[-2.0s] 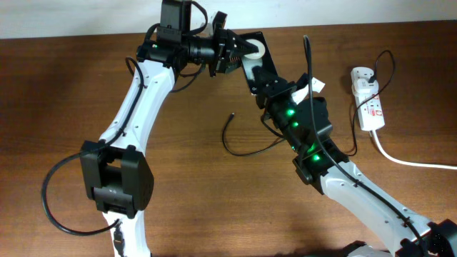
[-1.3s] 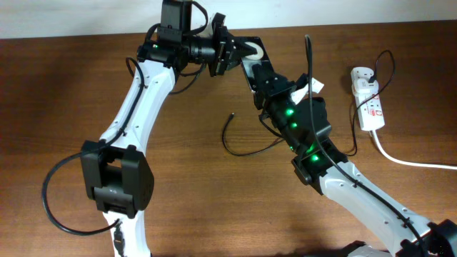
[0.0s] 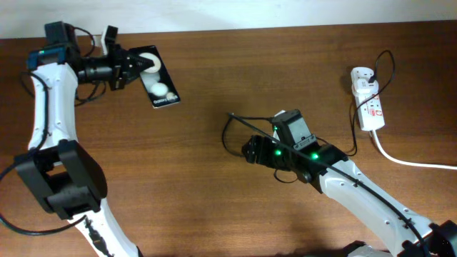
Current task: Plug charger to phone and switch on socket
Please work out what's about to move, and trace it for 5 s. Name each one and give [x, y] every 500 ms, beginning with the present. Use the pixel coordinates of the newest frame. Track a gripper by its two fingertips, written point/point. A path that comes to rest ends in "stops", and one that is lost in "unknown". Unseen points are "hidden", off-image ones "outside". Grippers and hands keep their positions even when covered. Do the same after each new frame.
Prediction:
black Galaxy phone: [155, 76] [153, 77] [153, 79] [153, 80] [153, 81] [154, 83] [154, 84] [157, 90] [161, 91] [178, 86] [194, 82]
black charger cable: [314, 128] [314, 128] [314, 128] [314, 128] [317, 130] [326, 135] [325, 133] [320, 136] [331, 130] [318, 129] [306, 130]
robot's left gripper: [152, 64]/[152, 63] [150, 65]/[150, 64] [150, 66]/[151, 65] [151, 67]/[151, 67] [151, 69]/[151, 68] [152, 71]/[152, 70] [152, 71]/[152, 70] [156, 77]/[157, 76] [160, 78]/[160, 77] [175, 73]/[175, 72] [194, 66]/[194, 65]
robot's right gripper: [244, 151]/[265, 156] [241, 135]/[261, 137] [224, 116]/[235, 118] [224, 123]/[230, 124] [226, 124]/[226, 124] [250, 143]/[250, 143] [243, 134]/[243, 134] [231, 144]/[231, 144] [255, 114]/[255, 114] [239, 141]/[240, 141] [216, 145]/[216, 145]

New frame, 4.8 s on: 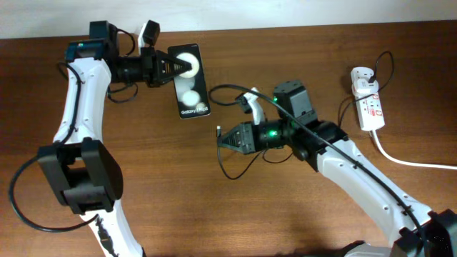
black Galaxy phone: [189, 81] [200, 84] [206, 88] [206, 89] [206, 89] [208, 88] stops
robot's left gripper: [190, 66]/[190, 65] [209, 71]/[209, 71] [209, 72]/[209, 72] [208, 76]/[208, 76] [208, 74]/[208, 74] [209, 75]/[209, 75] [211, 72]/[211, 72] stops
robot's right gripper: [219, 142]/[219, 142] [209, 150]/[209, 150] [209, 146]/[209, 146] [209, 141]/[210, 141] stops

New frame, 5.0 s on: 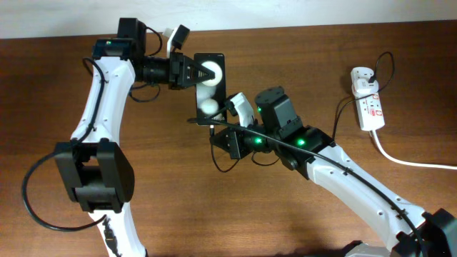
black Galaxy phone: [211, 89] [211, 89] [210, 88] [210, 87] [210, 88] [209, 89] [209, 89] [209, 91] [204, 94] [199, 98] [197, 104]
robot's left gripper: [214, 74]/[214, 74] [214, 74]/[214, 74] [214, 74]/[214, 73] [213, 74]/[213, 73] [212, 75]/[213, 74] [212, 75]/[212, 74] [212, 76]/[212, 75] [212, 76]/[212, 75] [207, 79]/[207, 79] [201, 87]/[202, 87] [203, 92]/[204, 92]
robot's right gripper: [213, 140]/[213, 140] [214, 139]/[214, 139] [213, 138]/[213, 138] [214, 137]/[214, 137] [214, 137]/[214, 137] [212, 135]/[213, 135] [212, 136]/[212, 136] [212, 136]/[212, 136] [214, 131]/[222, 128] [225, 143]/[239, 141] [231, 143]/[247, 141]

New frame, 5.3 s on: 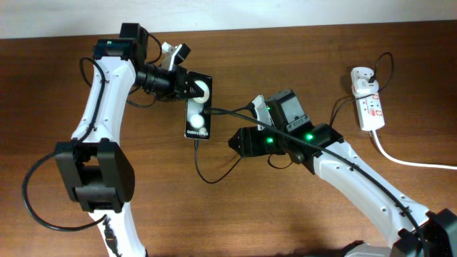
black Galaxy phone: [199, 106] [200, 112] [201, 119] [201, 123] [200, 126] stops
robot's left gripper: [202, 93]/[203, 93] [203, 99]/[203, 99] [204, 108]/[205, 108] [205, 116]/[206, 115] [192, 119]/[209, 110] [151, 97]/[178, 91] [116, 68]/[157, 62] stops
robot's right gripper: [231, 143]/[247, 141] [231, 143]/[249, 141] [232, 142]/[249, 140] [232, 142]/[249, 140] [234, 146]/[251, 145] [239, 157]/[257, 155] [253, 133]/[276, 127] [333, 97]/[358, 103] [369, 95]/[370, 95] [402, 82]/[402, 82] [407, 79]/[407, 79]

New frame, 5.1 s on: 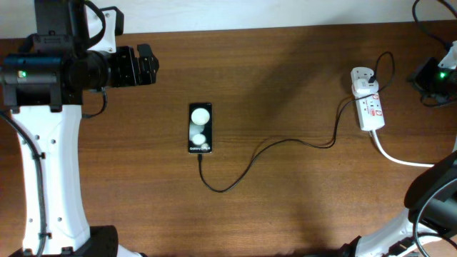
robot's right gripper: [408, 77]/[408, 77] [403, 81]/[403, 81] [391, 89]/[391, 89] [378, 89]/[378, 89] [375, 92]/[376, 92] [374, 94]/[374, 94] [372, 96]/[372, 96] [373, 92]/[373, 92] [373, 94]/[373, 94] [371, 97]/[371, 97] [413, 65]/[413, 65]

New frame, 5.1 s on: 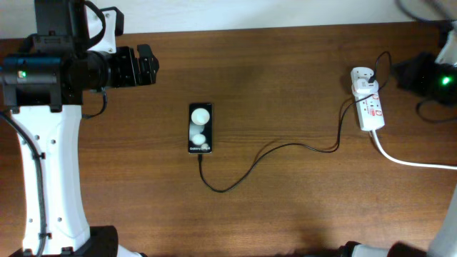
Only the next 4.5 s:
robot's left gripper: [116, 70]/[157, 64] [116, 70]/[157, 65] [116, 70]/[157, 65] [116, 70]/[157, 65] [116, 71]/[157, 65] [116, 71]/[157, 65] [116, 71]/[157, 65] [105, 90]/[149, 86] [111, 146]/[153, 144] [119, 152]/[159, 154]
robot's right gripper: [390, 69]/[390, 69] [329, 123]/[367, 118] [333, 114]/[373, 112] [324, 130]/[366, 120] [319, 148]/[359, 139] [311, 158]/[348, 150] stops

